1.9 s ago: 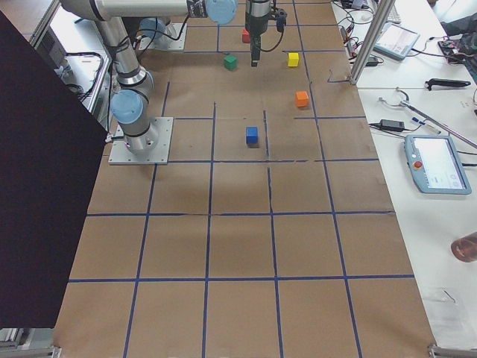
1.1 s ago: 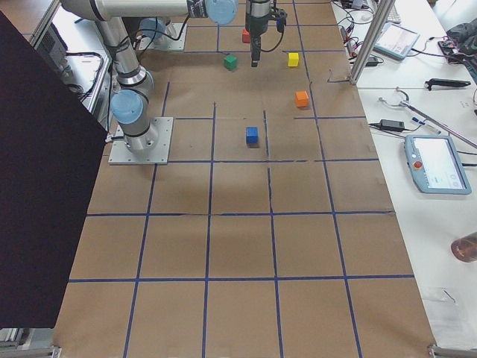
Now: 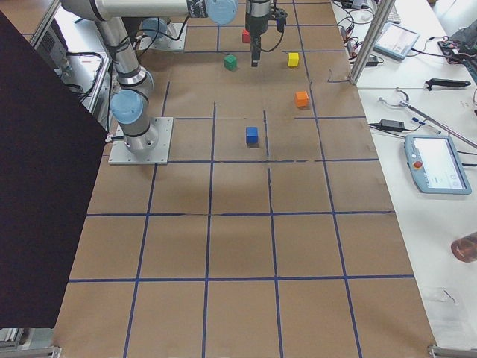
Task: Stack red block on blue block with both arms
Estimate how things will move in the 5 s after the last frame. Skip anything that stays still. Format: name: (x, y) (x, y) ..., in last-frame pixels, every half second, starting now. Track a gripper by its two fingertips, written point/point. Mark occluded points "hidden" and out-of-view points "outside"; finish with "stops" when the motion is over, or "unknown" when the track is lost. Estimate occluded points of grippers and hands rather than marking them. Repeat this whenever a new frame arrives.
red block: (247, 36) (247, 36) (247, 36) (247, 36) (247, 36) (247, 36) (247, 36) (247, 36) (248, 36) (255, 39) (264, 44)
robot's left gripper: outside outside (247, 5)/(244, 13) (251, 15)/(248, 24) (249, 23)/(246, 31) (248, 27)/(246, 35) (248, 29)/(246, 37) (247, 31)/(245, 38) (246, 34)/(244, 39) (251, 34)/(251, 38) (262, 41)/(262, 47)

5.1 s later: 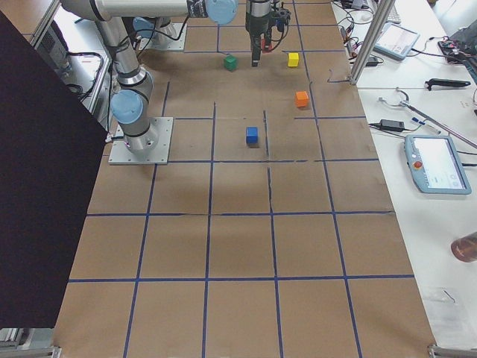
red block: (266, 45) (271, 66) (269, 72) (267, 76) (265, 81) stops
robot's left gripper: (264, 45)/(265, 50) (269, 67)/(269, 74) (264, 76)/(265, 83) (262, 77)/(263, 85) (265, 68)/(266, 79) (265, 32)/(266, 42) outside outside outside outside outside
robot's right gripper: (254, 51)/(254, 65) (254, 51)/(254, 66) (254, 51)/(254, 65) (254, 51)/(254, 65) (254, 51)/(254, 65) (253, 51)/(254, 66) (255, 52)/(255, 67) (256, 48)/(257, 63) (256, 42)/(257, 55) (262, 37)/(262, 50) (267, 46)/(267, 57)

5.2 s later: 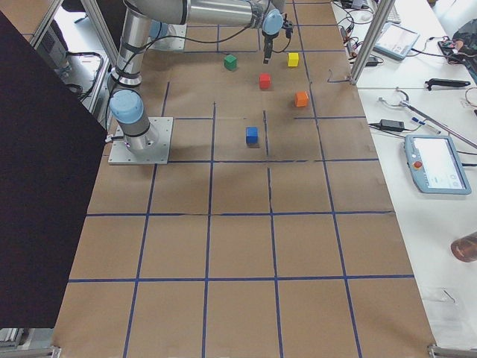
red block: (265, 81) (265, 81) (265, 81) (264, 82) (264, 82) (264, 83) (265, 75) (266, 77) (267, 79) (264, 87) (255, 104)
robot's right gripper: (265, 54)/(265, 65) (264, 64)/(263, 76) (264, 71)/(262, 83) (267, 74)/(265, 85) (267, 79)/(266, 87) (265, 78)/(264, 85) (272, 63)/(271, 70) (278, 49)/(278, 56) (276, 62)/(276, 70) (262, 89)/(262, 98) (253, 105)/(253, 115)

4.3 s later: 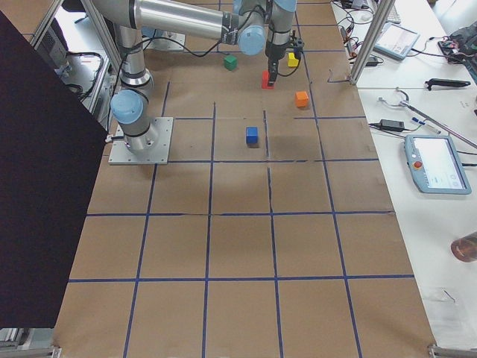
red block: (268, 80) (259, 97) (251, 113) (253, 118) (255, 123) (255, 126) stops
robot's right gripper: (270, 76)/(270, 85) (256, 101)/(256, 110) (254, 110)/(254, 119) (256, 118)/(256, 127) (258, 121)/(258, 130) (258, 123)/(259, 132) (255, 123)/(255, 132) stops

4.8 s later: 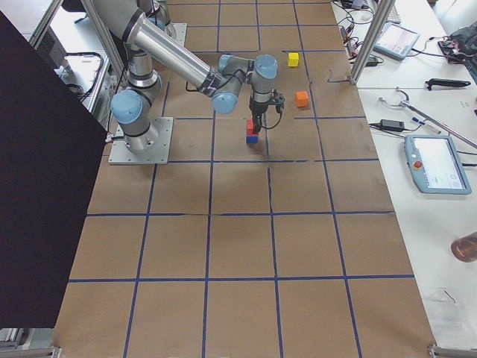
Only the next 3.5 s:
robot's right gripper: (254, 123)/(255, 133) (255, 119)/(256, 134) (259, 107)/(260, 123) (261, 77)/(261, 92) (257, 58)/(258, 72) (260, 56)/(261, 70) stops

